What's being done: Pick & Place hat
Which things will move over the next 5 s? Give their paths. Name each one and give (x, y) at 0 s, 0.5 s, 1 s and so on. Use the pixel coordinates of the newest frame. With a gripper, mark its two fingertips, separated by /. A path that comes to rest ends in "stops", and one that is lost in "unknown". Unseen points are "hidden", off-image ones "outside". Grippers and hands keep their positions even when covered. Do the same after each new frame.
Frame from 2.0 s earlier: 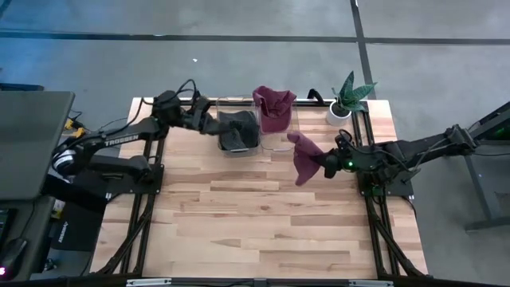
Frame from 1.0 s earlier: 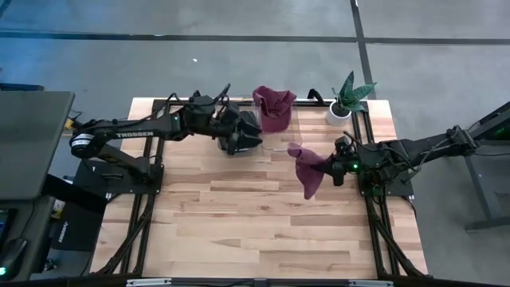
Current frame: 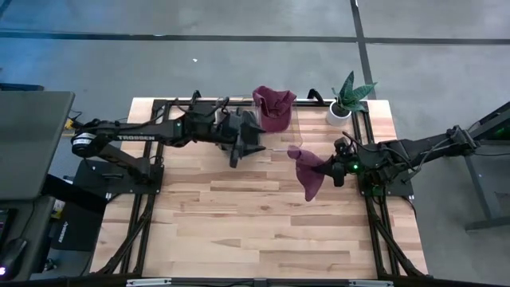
maroon baseball cap: (308, 171) (308, 170) (307, 169) (307, 169) (307, 169) (306, 169) (301, 167) (294, 163) (293, 155) (298, 142) (298, 129)
robot's left gripper: (267, 133)/(266, 148) (285, 140)/(284, 156) (293, 141)/(292, 158) (296, 142)/(294, 159) (301, 144)/(300, 159) (301, 148)/(301, 149) (299, 147)/(299, 147) (295, 145)/(295, 145) (295, 133)/(295, 133) (296, 126)/(296, 126) (290, 97)/(290, 97)
robot's right gripper: (312, 169)/(312, 169) (310, 167)/(310, 167) (310, 167)/(310, 167) (310, 167)/(310, 167) (310, 167)/(310, 167) (310, 168)/(310, 168) (310, 172)/(310, 171) (314, 175)/(314, 170) (322, 162)/(321, 158) (321, 151)/(323, 145) (312, 136)/(316, 130)

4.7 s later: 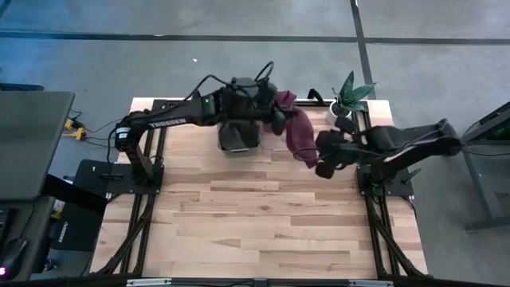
maroon baseball cap: (300, 136) (297, 125) (294, 113) (294, 110) (294, 113) (294, 114) (293, 114) (296, 115) (291, 128) (285, 125) (278, 118)
robot's left gripper: (297, 113)/(297, 113) (288, 90)/(288, 90) (288, 86)/(288, 86) (292, 91)/(292, 91) (292, 97)/(292, 97) (292, 97)/(292, 97) (291, 98)/(291, 98) (292, 93)/(295, 97) (277, 86)/(284, 97) (250, 82)/(258, 88) (241, 81)/(248, 84)
robot's right gripper: (316, 148)/(319, 142) (310, 131)/(314, 125) (293, 126)/(301, 113) (284, 131)/(291, 117) (295, 115)/(306, 104) (298, 110)/(307, 103) (297, 112)/(297, 112) (305, 111)/(305, 111) (302, 119)/(302, 119) (295, 109)/(295, 109) (284, 100)/(284, 100)

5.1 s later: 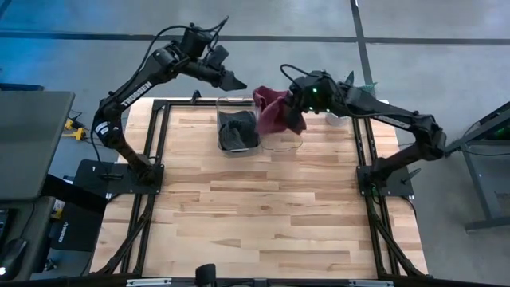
robot's left gripper: (240, 82)/(246, 86) (236, 86)/(241, 90) (236, 86)/(241, 90) (236, 86)/(241, 90) (234, 87)/(240, 91) (225, 95)/(230, 99) (209, 112)/(210, 113) (202, 122)/(202, 120) (203, 121)/(204, 119) (202, 120)/(203, 117) (204, 124)/(203, 122)
robot's right gripper: (283, 100)/(283, 100) (275, 103)/(275, 103) (276, 100)/(276, 100) (279, 93)/(279, 93) (277, 92)/(282, 88) (299, 93)/(304, 84) (324, 105)/(327, 98) (316, 124)/(318, 119) (331, 127)/(332, 123) (337, 132)/(338, 127) (339, 128)/(341, 123)

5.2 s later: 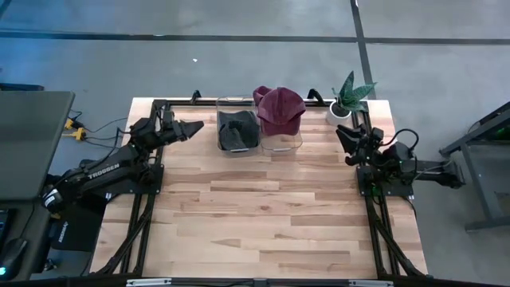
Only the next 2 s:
robot's left gripper: (204, 124)/(204, 122) (204, 129)/(203, 125) (203, 135)/(205, 131) (202, 141)/(205, 137) (201, 141)/(205, 141)
robot's right gripper: (337, 130)/(338, 126) (333, 133)/(335, 129) (331, 135)/(333, 130) stops

